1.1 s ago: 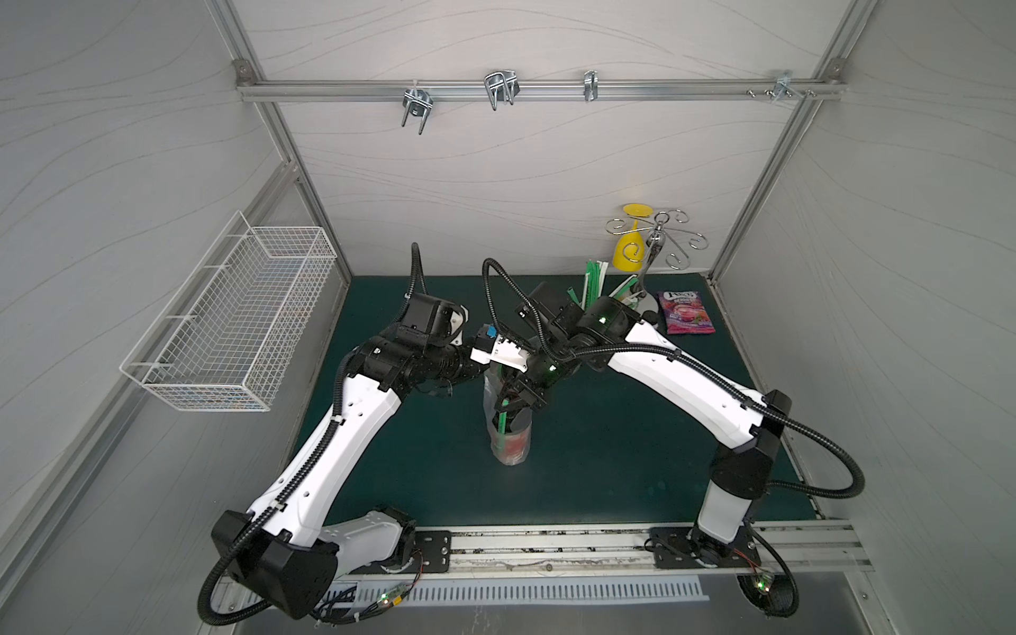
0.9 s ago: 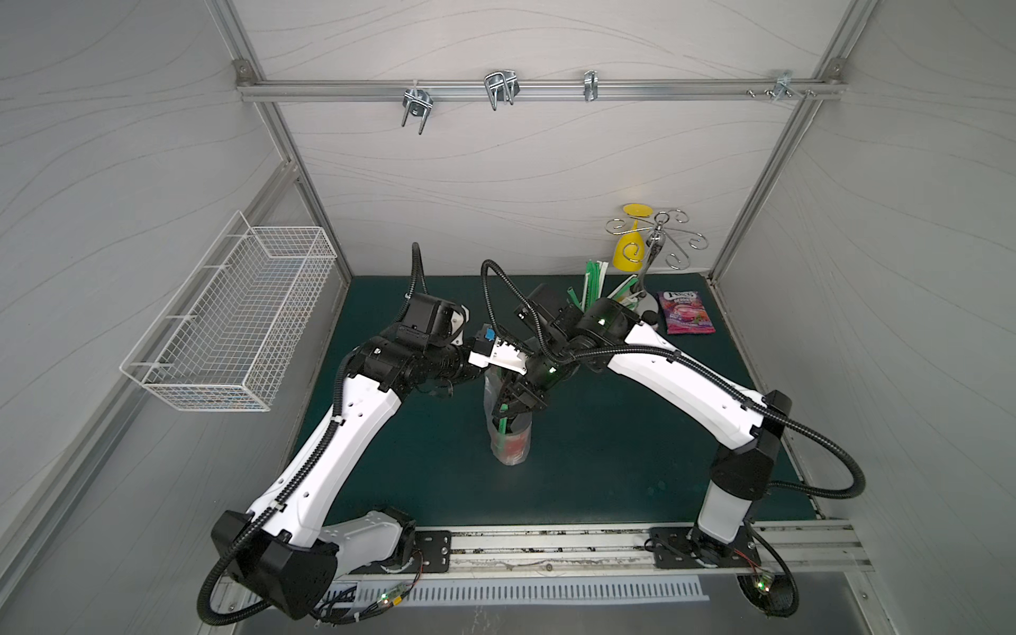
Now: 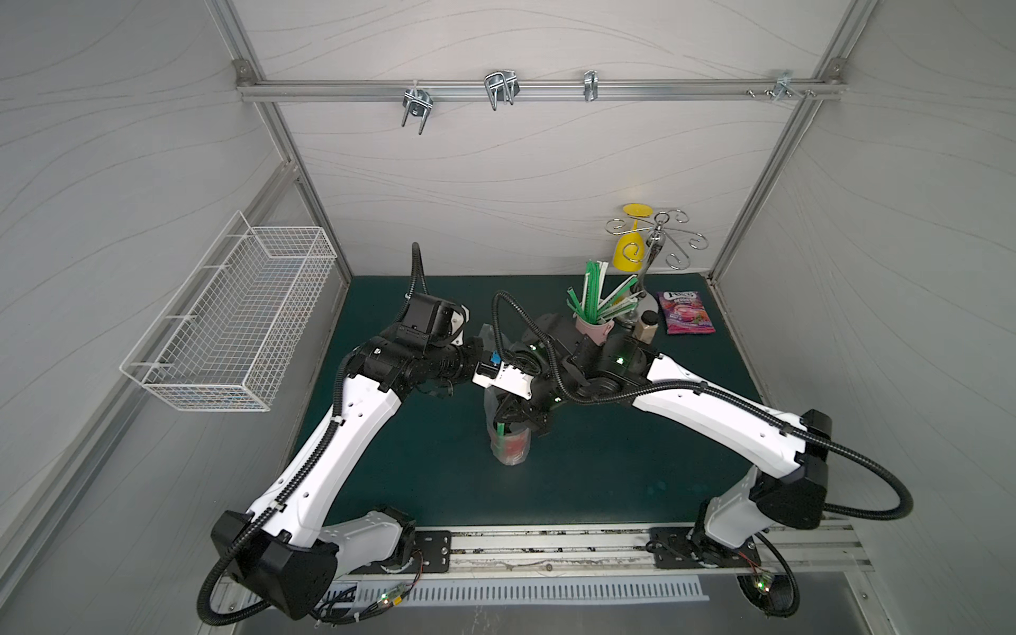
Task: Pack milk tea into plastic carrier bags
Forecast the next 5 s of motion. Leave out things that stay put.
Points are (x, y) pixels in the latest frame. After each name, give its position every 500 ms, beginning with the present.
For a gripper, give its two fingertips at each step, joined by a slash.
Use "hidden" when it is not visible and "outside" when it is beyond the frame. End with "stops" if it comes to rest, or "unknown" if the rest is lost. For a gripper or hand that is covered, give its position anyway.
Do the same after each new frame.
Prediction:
right gripper: (498, 424)/(508, 429) (498, 425)/(509, 430) (534, 383)/(543, 391) (541, 356)/(547, 366) (520, 358)/(526, 369) (507, 362)/(515, 373) (499, 360)/(508, 369) (492, 355)/(501, 363) (493, 347)/(502, 356) (491, 340)/(500, 349) (497, 340)/(507, 349)

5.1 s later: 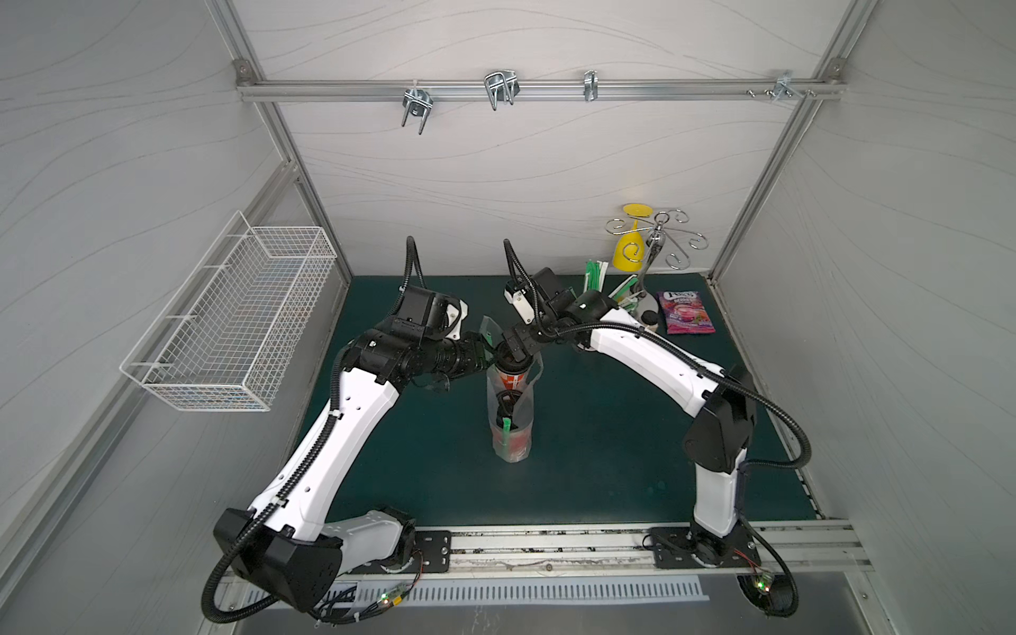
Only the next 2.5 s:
left gripper: (494, 348)/(494, 360) (491, 337)/(491, 351) (422, 376)/(427, 389) (416, 390)/(424, 406) (429, 364)/(436, 381) (435, 364)/(441, 381)
right gripper: (498, 340)/(508, 349) (510, 330)/(519, 343) (627, 354)/(626, 371) (647, 376)/(644, 392) (643, 360)/(641, 378) (641, 359)/(640, 376)

